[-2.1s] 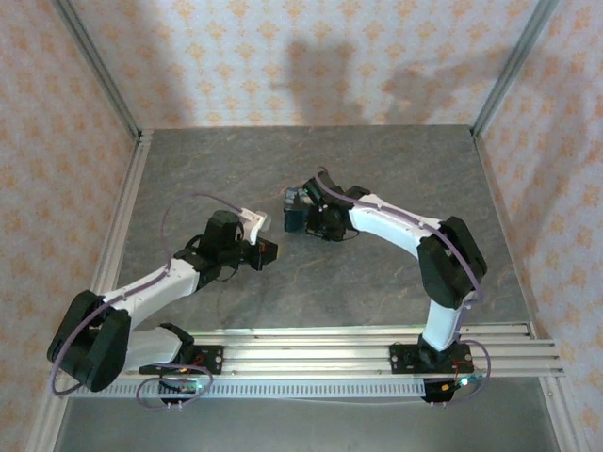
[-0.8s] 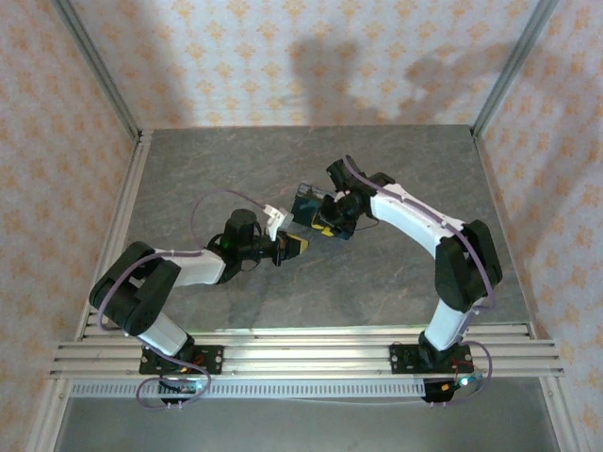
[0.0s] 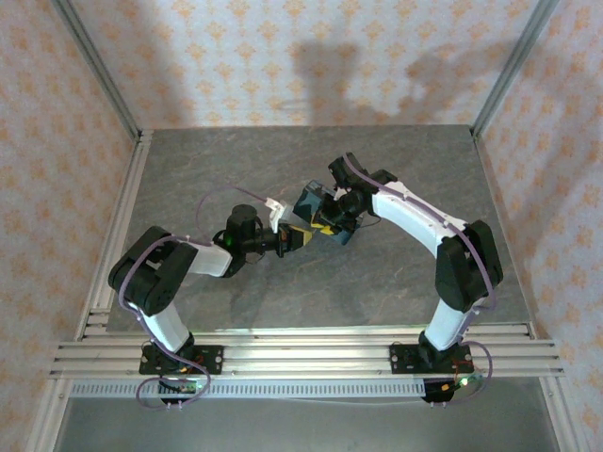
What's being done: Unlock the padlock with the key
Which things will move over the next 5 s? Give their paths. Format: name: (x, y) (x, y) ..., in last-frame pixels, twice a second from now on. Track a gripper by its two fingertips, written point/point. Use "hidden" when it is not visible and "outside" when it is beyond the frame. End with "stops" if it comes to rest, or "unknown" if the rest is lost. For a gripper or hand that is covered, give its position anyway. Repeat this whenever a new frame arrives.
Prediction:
robot's left gripper: (310, 234)/(310, 234) (311, 235)/(311, 235) (311, 234)/(311, 234) (310, 231)/(310, 231) (311, 229)/(311, 229) (311, 230)/(313, 231) (296, 229)/(301, 231) (303, 239)/(306, 239) (306, 235)/(308, 236) (310, 235)/(311, 235) (312, 234)/(312, 234)

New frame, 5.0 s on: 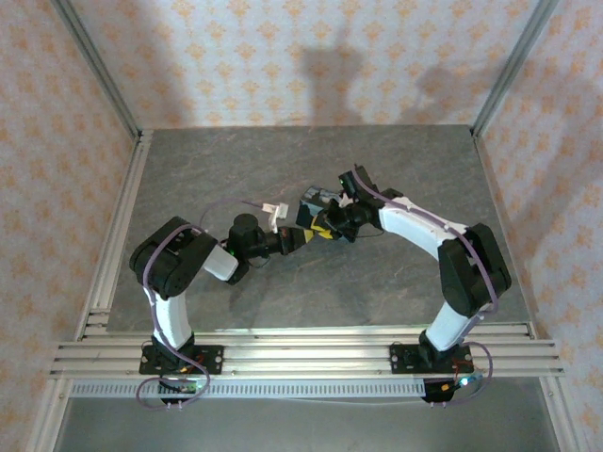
small blue padlock: (318, 232) (318, 232) (318, 232) (320, 234) (319, 239) (317, 241) (314, 242) (312, 243) stops
small silver key: (315, 234) (316, 234) (316, 236) (318, 240) (314, 248) (311, 250) (309, 253) (307, 255) stops
robot's left gripper: (312, 234)/(312, 234) (313, 233)/(315, 233) (315, 232)/(315, 232) (317, 237)/(317, 237) (313, 243)/(313, 243) (312, 242)/(312, 242) (309, 247)/(309, 247) (307, 249)/(307, 249) stops
robot's right gripper: (315, 228)/(318, 232) (315, 228)/(318, 231) (314, 228)/(317, 231) (315, 230)/(321, 235) (314, 232)/(325, 240) (316, 240)/(329, 249) (308, 233)/(323, 243) (307, 233)/(322, 242) (308, 238)/(322, 248) (307, 236)/(320, 246) (312, 243)/(315, 245)

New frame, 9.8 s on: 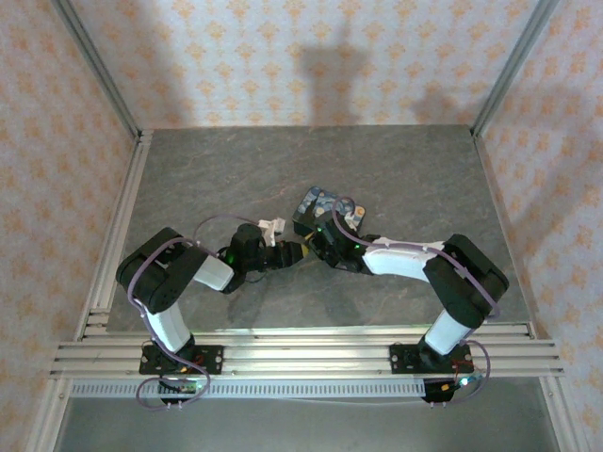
robot's right gripper: (312, 240)/(314, 242) (313, 241)/(314, 243) (312, 241)/(314, 243) (311, 241)/(312, 243) (312, 246)/(317, 250) (316, 241)/(329, 253) (332, 240)/(344, 253) (329, 238)/(339, 251) (309, 238)/(320, 250) (303, 235)/(314, 246) (306, 238)/(315, 246)

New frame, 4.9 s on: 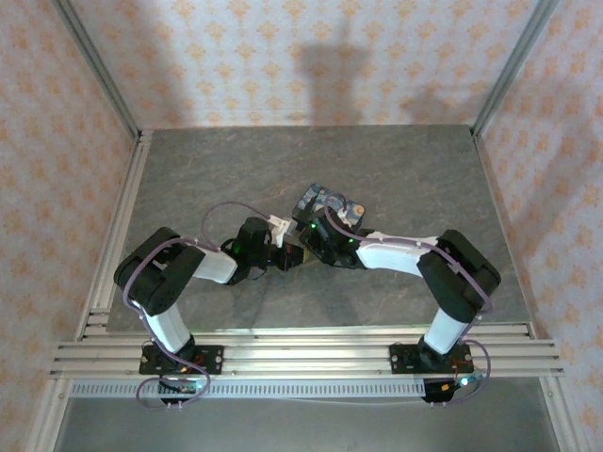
robot's left gripper: (307, 254)/(308, 254) (306, 254)/(306, 254) (294, 244)/(301, 244) (296, 246)/(301, 246) (294, 246)/(302, 249) (303, 239)/(310, 242) (309, 243)/(315, 246) (315, 251)/(319, 253) (316, 248)/(319, 249) (317, 246)/(321, 247) (320, 240)/(322, 241)
robot's right gripper: (305, 237)/(316, 246) (311, 241)/(312, 242) (313, 237)/(313, 238) (313, 236)/(314, 237) (317, 231)/(319, 233) (337, 242)/(344, 248) (347, 253)/(355, 261) (343, 258)/(352, 266) stops

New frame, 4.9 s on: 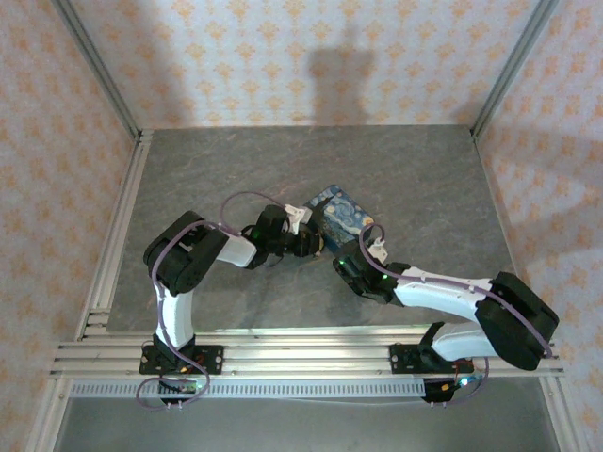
small blue padlock: (319, 242) (320, 240) (322, 241) (327, 243) (333, 246) (333, 246) (332, 246) (335, 247) (332, 246) (327, 244) (326, 245)
small silver key: (318, 254) (319, 253) (321, 252) (324, 253) (329, 254) (329, 256) (328, 257) (330, 259) (328, 258) stops
robot's left gripper: (319, 242)/(322, 242) (321, 240)/(322, 240) (323, 240)/(323, 240) (327, 237)/(327, 237) (331, 241)/(331, 241) (331, 243)/(331, 243) (330, 244)/(330, 244) (334, 247)/(334, 247) (332, 247)/(332, 247) (327, 243)/(327, 243) (321, 244)/(327, 244)
robot's right gripper: (340, 260)/(346, 267) (349, 251)/(354, 257) (343, 243)/(346, 247) (329, 249)/(334, 253) (335, 257)/(340, 261) (331, 252)/(337, 257) (329, 250)/(335, 256) (334, 250)/(341, 255) (330, 252)/(339, 258) (324, 247)/(333, 252) (347, 250)/(355, 256)

